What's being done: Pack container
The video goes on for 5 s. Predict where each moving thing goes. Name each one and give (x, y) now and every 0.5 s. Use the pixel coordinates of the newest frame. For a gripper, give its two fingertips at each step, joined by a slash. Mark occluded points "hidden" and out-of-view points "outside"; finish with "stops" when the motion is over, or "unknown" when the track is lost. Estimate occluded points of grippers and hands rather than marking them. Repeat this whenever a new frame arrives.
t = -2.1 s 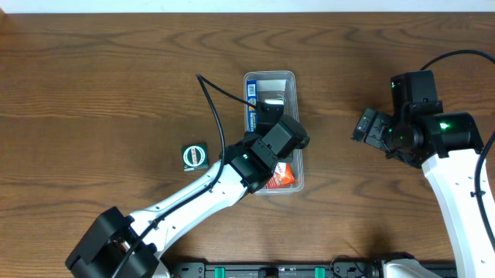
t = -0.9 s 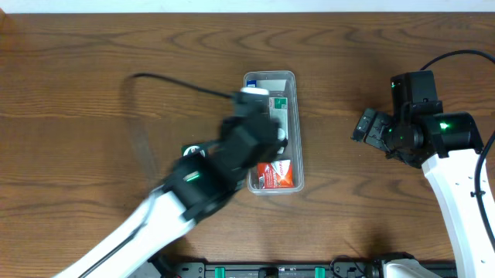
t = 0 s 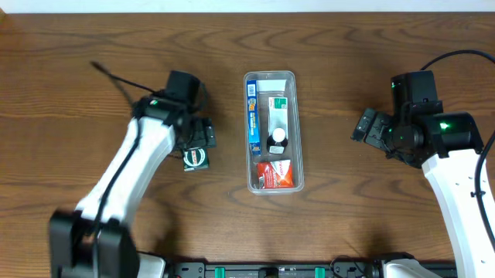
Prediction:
dark green box with white ring: (195, 157) (195, 157) (191, 156) (192, 154) hidden hidden hidden hidden (285, 171) stops
robot's left gripper: (168, 149)/(205, 141) (173, 159)/(208, 151) (186, 160)/(203, 157) (178, 153)/(199, 150) (234, 160)/(256, 160) (257, 159)/(277, 159) (266, 168)/(298, 170) (255, 165)/(294, 170) (133, 122)/(182, 110) (100, 120)/(147, 108) (108, 119)/(154, 108)

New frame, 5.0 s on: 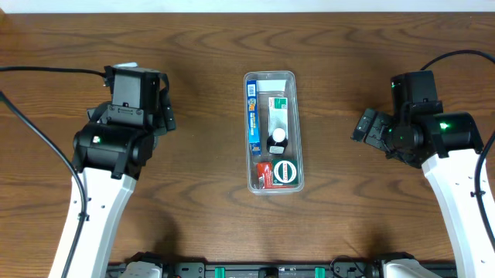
robot's left gripper: (108, 119)/(154, 108) (109, 119)/(155, 108) (109, 119)/(155, 109) (109, 119)/(155, 109) (109, 119)/(155, 109) (109, 119)/(155, 109) (109, 119)/(154, 109) (66, 152)/(117, 131) (71, 187)/(116, 164) (74, 200)/(117, 177) (83, 198)/(125, 176)
robot's right gripper: (360, 130)/(399, 149) (379, 130)/(421, 151) (386, 155)/(429, 166) (373, 173)/(413, 182) (366, 177)/(403, 187) stops

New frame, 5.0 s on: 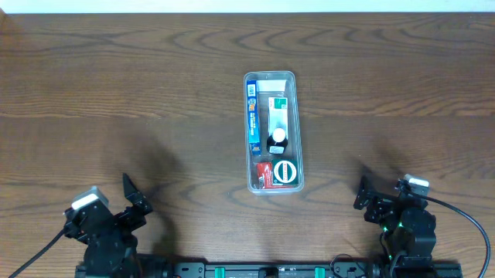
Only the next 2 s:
robot's left gripper: (83, 198)/(125, 176) (100, 190)/(137, 169) (109, 192)/(144, 172) stops

